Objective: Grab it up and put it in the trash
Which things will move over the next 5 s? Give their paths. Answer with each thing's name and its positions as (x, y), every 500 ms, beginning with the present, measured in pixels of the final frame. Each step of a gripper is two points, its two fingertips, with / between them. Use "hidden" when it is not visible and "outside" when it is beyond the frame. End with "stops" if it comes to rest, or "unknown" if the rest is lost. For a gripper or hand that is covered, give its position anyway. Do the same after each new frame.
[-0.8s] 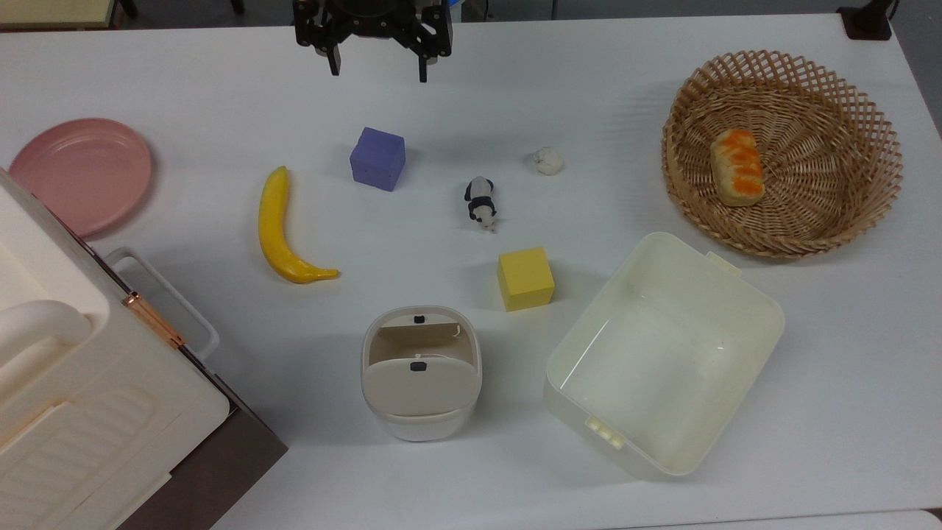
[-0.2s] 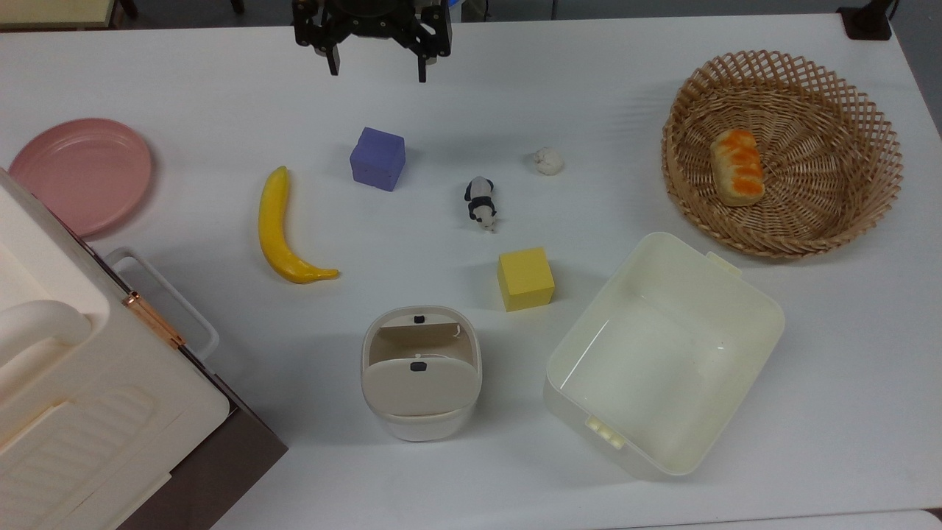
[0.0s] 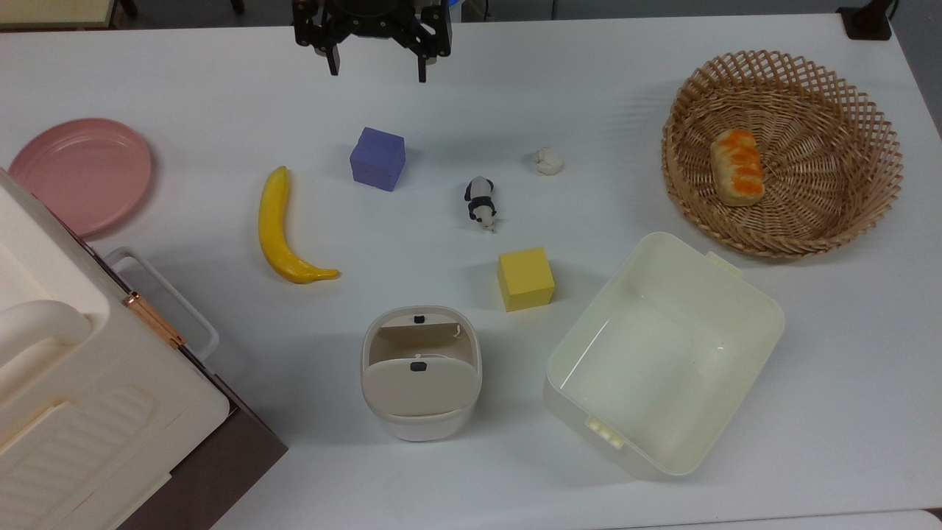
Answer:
crumpled white paper ball: (548, 160) (548, 160) (548, 160) (548, 160) (548, 160) (548, 163) (551, 171) (553, 174) (551, 181) (508, 259) hidden
gripper: (336, 71)/(415, 77) (336, 73)/(415, 79) (343, 104)/(422, 109) (364, 143)/(438, 143) (474, 128)/(530, 108) (541, 148)/(586, 133) (536, 165)/(581, 148) (544, 175)/(568, 165) (548, 176)/(564, 170) (518, 246)/(539, 241) (466, 324)/(493, 324)

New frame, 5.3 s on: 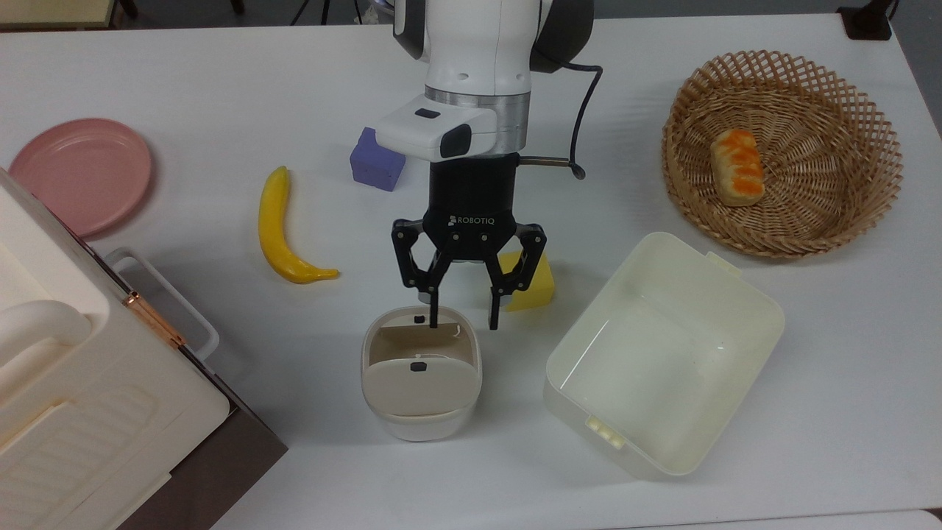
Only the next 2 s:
gripper: (440, 324)/(487, 325) (410, 302)/(499, 310) (383, 124)/(462, 144) (370, 99)/(448, 111) (370, 100)/(447, 112)

